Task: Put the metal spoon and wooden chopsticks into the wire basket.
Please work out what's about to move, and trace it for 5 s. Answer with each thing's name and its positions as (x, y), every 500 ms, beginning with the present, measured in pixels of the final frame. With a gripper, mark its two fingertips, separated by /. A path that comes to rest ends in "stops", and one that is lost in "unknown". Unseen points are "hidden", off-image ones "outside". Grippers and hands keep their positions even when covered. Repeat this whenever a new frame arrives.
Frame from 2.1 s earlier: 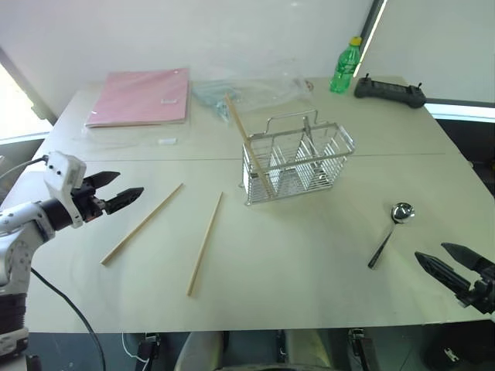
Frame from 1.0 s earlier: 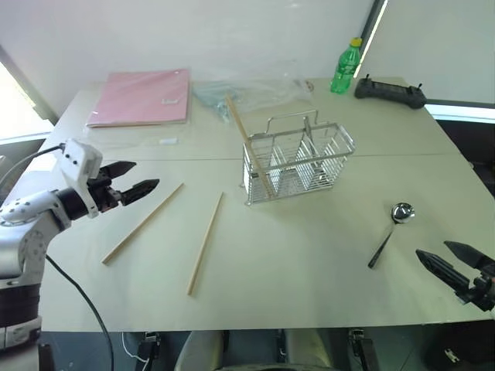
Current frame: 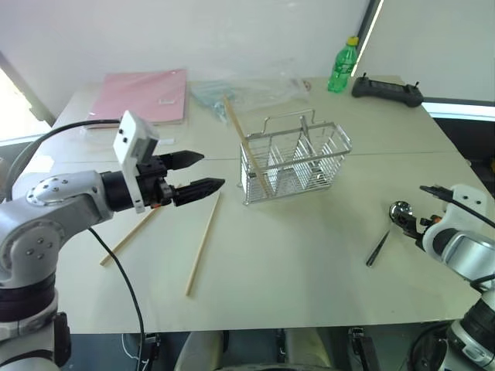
metal spoon: (391, 233) (384, 229) (384, 229) (391, 230) (393, 232) (432, 158) (409, 96) (359, 121) (319, 141) (322, 142) (328, 142)
left gripper: (205, 156)/(225, 180) (213, 191)/(225, 225) (227, 214)/(228, 253) (228, 209)/(229, 247) (229, 204)/(229, 243) (228, 198)/(229, 237) (231, 164)/(238, 198) (231, 137)/(243, 168) (217, 114)/(234, 142) (161, 118)/(180, 142) (157, 170)/(173, 189)
right gripper: (422, 221)/(394, 216) (401, 222)/(376, 220) (399, 219)/(374, 214) (393, 218)/(388, 217) (394, 220)/(390, 220) (439, 141)/(433, 141) (432, 63)/(418, 64) (405, 59)/(382, 60) (379, 78)/(352, 84) (351, 174)/(340, 203) (335, 204)/(322, 233)

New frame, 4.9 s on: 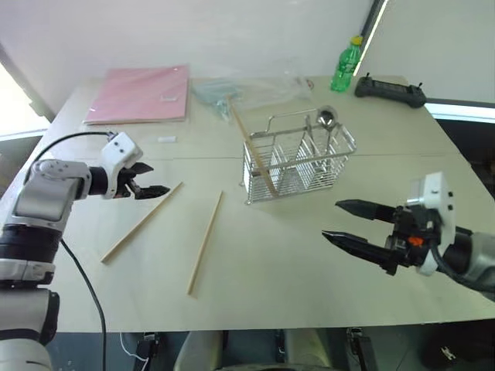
wooden chopstick: (142, 223) (144, 222) (141, 212) (139, 206) (173, 84) (244, 73) (267, 76) (278, 82) (274, 123) (271, 132) (274, 132)
left gripper: (154, 169)/(170, 189) (167, 171)/(183, 189) (175, 177)/(182, 184) (178, 171)/(182, 174) outside (267, 0)/(271, 0) (279, 0)/(283, 0) (292, 0)/(297, 0) (282, 3)/(314, 4) (236, 0)/(280, 0) (173, 144)/(199, 156)
right gripper: (335, 203)/(322, 232) (335, 206)/(323, 236) (336, 207)/(323, 236) (337, 207)/(323, 236) (337, 206)/(323, 235) (338, 202)/(323, 229) (342, 202)/(325, 226) (345, 197)/(325, 221) (346, 196)/(326, 218) (344, 200)/(325, 223) (342, 212)/(323, 236)

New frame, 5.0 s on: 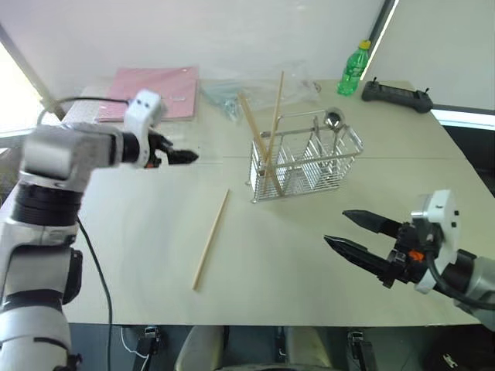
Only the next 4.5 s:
wooden chopstick: (210, 240) (210, 240) (210, 240) (208, 239) (202, 236) (184, 153) (222, 30) (265, 69) (283, 129) (282, 141)
left gripper: (173, 144)/(199, 156) (203, 183)/(223, 202) (215, 186)/(232, 207) (220, 184)/(233, 200) (220, 191)/(226, 197) (175, 109)/(179, 112) outside (290, 0)/(294, 3) (295, 46)/(316, 56) (237, 86)/(254, 117)
right gripper: (342, 212)/(323, 236) (336, 211)/(317, 233) (336, 210)/(315, 229) (337, 210)/(315, 229) (338, 214)/(316, 234) (333, 222)/(314, 245) (335, 222)/(317, 247) (343, 217)/(323, 239) (344, 213)/(324, 234) (366, 203)/(344, 224)

